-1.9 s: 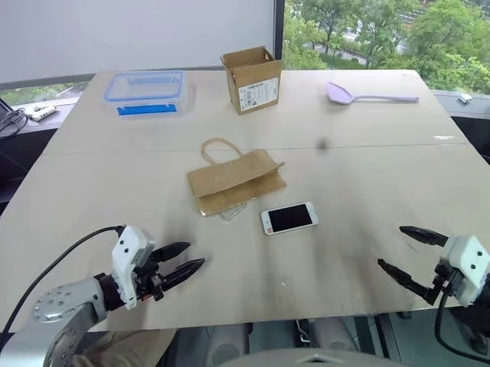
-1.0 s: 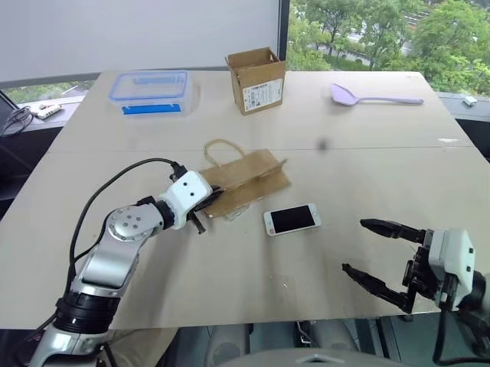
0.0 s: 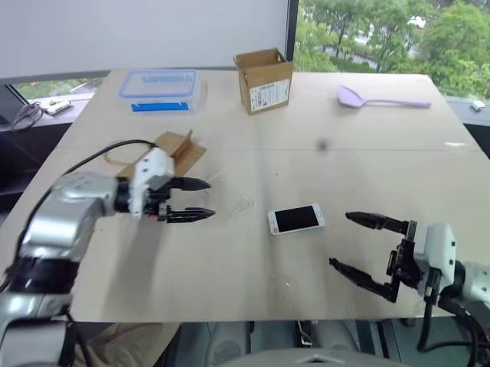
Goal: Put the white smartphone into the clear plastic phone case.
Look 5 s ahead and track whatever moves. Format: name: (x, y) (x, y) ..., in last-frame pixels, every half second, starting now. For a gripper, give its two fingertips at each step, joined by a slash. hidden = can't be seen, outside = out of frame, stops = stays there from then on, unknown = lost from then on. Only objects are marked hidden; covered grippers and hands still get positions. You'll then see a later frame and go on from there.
brown paper bag: (158, 168) (154, 169) (149, 170) (145, 170) (147, 169) (146, 171) (148, 170) (153, 169) stops
clear plastic phone case: (229, 195) (225, 195) (221, 196) (224, 217) (228, 220) (228, 219) (248, 220) (279, 222) (311, 224) (310, 222) (309, 219)
white smartphone: (296, 219) (294, 219) (292, 219) (290, 219) (291, 219) (290, 218) (313, 223) (351, 236) (389, 249) (364, 237) (332, 224)
left gripper: (211, 186)/(216, 213) (216, 198)/(219, 214) (221, 211)/(223, 215) (234, 229)/(234, 233) (242, 231)/(242, 235) (243, 230)/(244, 233) (263, 231)/(263, 234) (293, 232)/(294, 236) (324, 233)/(324, 237) (305, 217)/(307, 228) (277, 200)/(283, 213)
right gripper: (345, 214)/(329, 260) (347, 221)/(330, 267) (349, 227)/(331, 274) (336, 217)/(318, 258) (308, 207)/(304, 241) (294, 202)/(297, 233) (319, 212)/(317, 237) (359, 229)/(352, 252) (400, 245)/(387, 268) (373, 229)/(364, 253) (340, 213)/(335, 239)

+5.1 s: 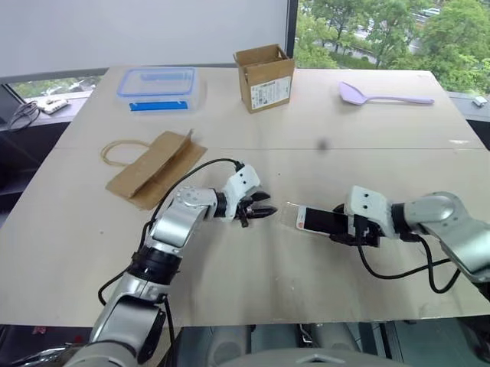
clear plastic phone case: (309, 219) (313, 220) (314, 220) (313, 220) (315, 228) (315, 226) (313, 220) (315, 222) (313, 224) stops
white smartphone: (325, 222) (321, 223) (322, 222) (322, 223) (321, 231) (322, 228) (323, 219) (326, 224) (325, 226) stops
left gripper: (271, 196)/(278, 209) (279, 211)/(284, 226) (277, 216)/(284, 230) (279, 219)/(286, 234) (285, 237)/(289, 252) (278, 231)/(283, 246) (265, 215)/(271, 229) (260, 214)/(266, 230) (268, 212)/(274, 228) (265, 218)/(269, 229) (262, 224)/(264, 230)
right gripper: (333, 210)/(329, 236) (328, 211)/(325, 238) (329, 211)/(326, 237) (328, 212)/(325, 238) (328, 219)/(325, 245) (329, 215)/(327, 242) (328, 206)/(328, 234) (332, 210)/(332, 239) (331, 206)/(329, 243) (322, 207)/(322, 231) (314, 208)/(314, 218)

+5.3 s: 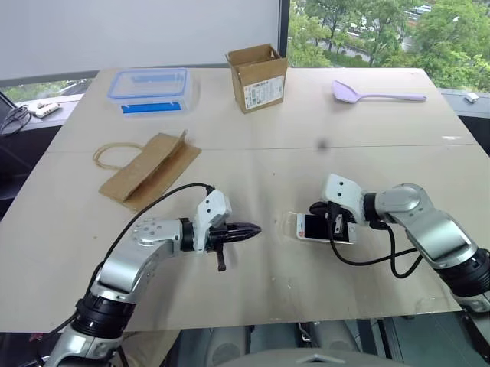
left gripper: (260, 228)/(261, 230) (261, 230)/(262, 232) (263, 230)/(264, 232) (264, 229)/(265, 232) (264, 231)/(265, 233) (276, 224)/(276, 226) (272, 226)/(273, 228) (281, 229)/(282, 232) stops
right gripper: (309, 208)/(310, 211) (306, 214)/(307, 217) (302, 220)/(303, 224) (301, 223)/(301, 226) (301, 228)/(301, 231) (350, 224)/(350, 227) (357, 228)/(357, 231) (348, 234)/(348, 237) (332, 227)/(332, 230) (345, 230)/(345, 233) (347, 234)/(347, 237)

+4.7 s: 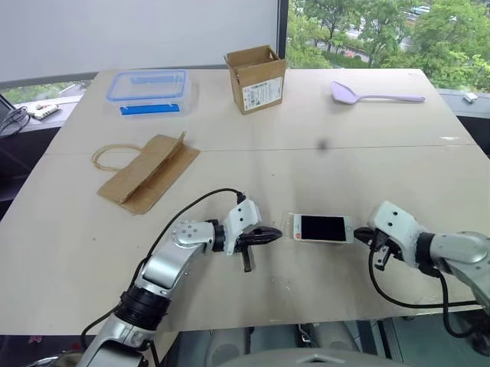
clear plastic phone case: (315, 227) (312, 229) (308, 223) (302, 228) (300, 228) (302, 229) (304, 229) (303, 229) (307, 229) stops
white smartphone: (323, 229) (313, 229) (308, 222) (303, 227) (300, 227) (303, 228) (305, 229) (303, 228) (308, 229) stops
left gripper: (282, 232)/(283, 235) (281, 231)/(282, 233) (277, 231)/(278, 233) (268, 230)/(269, 232) (256, 226)/(257, 228) (252, 225)/(252, 227) (263, 224)/(263, 226) (271, 224)/(271, 227) (276, 226)/(276, 228) (289, 223)/(289, 226) (294, 224)/(295, 226)
right gripper: (353, 232)/(353, 235) (342, 236)/(342, 239) (336, 223)/(336, 226) (343, 228)/(343, 231) (298, 206)/(298, 209) (293, 210)/(293, 213) (323, 204)/(323, 207) (328, 227)/(328, 230) (315, 232)/(315, 235) (332, 224)/(332, 227) (327, 232)/(327, 235)

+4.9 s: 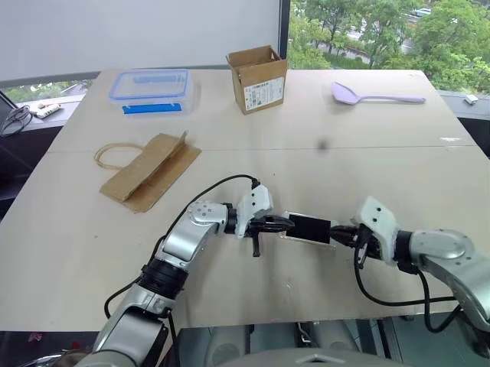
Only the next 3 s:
clear plastic phone case: (309, 229) (309, 230) (305, 231) (309, 232) (322, 227) (327, 225) (327, 225)
white smartphone: (309, 229) (309, 229) (305, 230) (309, 232) (322, 226) (327, 224) (327, 224)
left gripper: (295, 223)/(295, 226) (293, 226)/(294, 229) (291, 232)/(292, 235) (293, 232)/(294, 234) (286, 202)/(293, 213) (265, 198)/(280, 218) (244, 208)/(264, 232)
right gripper: (328, 230)/(328, 233) (323, 239)/(323, 242) (317, 242)/(317, 245) (324, 224)/(324, 227) (350, 210)/(340, 219) (388, 216)/(368, 234) (416, 232)/(391, 255)

